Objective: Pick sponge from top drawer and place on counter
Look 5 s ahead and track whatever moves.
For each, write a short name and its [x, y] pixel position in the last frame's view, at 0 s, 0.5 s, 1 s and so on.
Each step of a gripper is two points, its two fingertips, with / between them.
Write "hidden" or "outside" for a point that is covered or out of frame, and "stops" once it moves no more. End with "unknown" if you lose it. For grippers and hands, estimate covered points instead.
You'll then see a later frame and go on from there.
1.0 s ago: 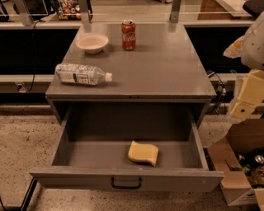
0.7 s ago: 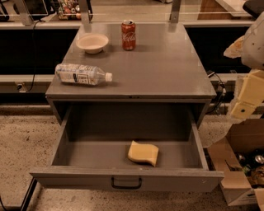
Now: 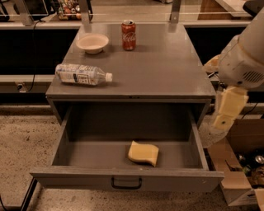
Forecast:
robot gripper: [204, 68]/[214, 131] [177, 92]/[192, 155] [171, 96]/[187, 158] [165, 102]/[180, 157] [159, 115]/[169, 153] [155, 125]/[160, 152] [154, 129]/[157, 155] [150, 133]/[152, 159] [148, 138]/[149, 164] [146, 141]/[148, 165] [145, 144]/[146, 161]

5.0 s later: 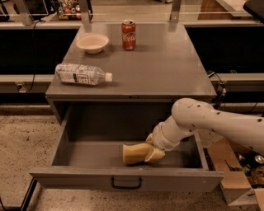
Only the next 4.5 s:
yellow sponge: [139, 153] [140, 145] [148, 136] [158, 118] [167, 97] [173, 76] [173, 61] [168, 56] [163, 51] [162, 51]
robot gripper: [145, 144]/[146, 161] [149, 136]/[148, 153] [157, 126]/[156, 144] [167, 108]/[165, 127] [176, 85]/[176, 104] [183, 64]/[182, 83] [184, 50]/[183, 69] [179, 46]/[177, 64] [174, 42]/[171, 59] [173, 42]/[170, 59]

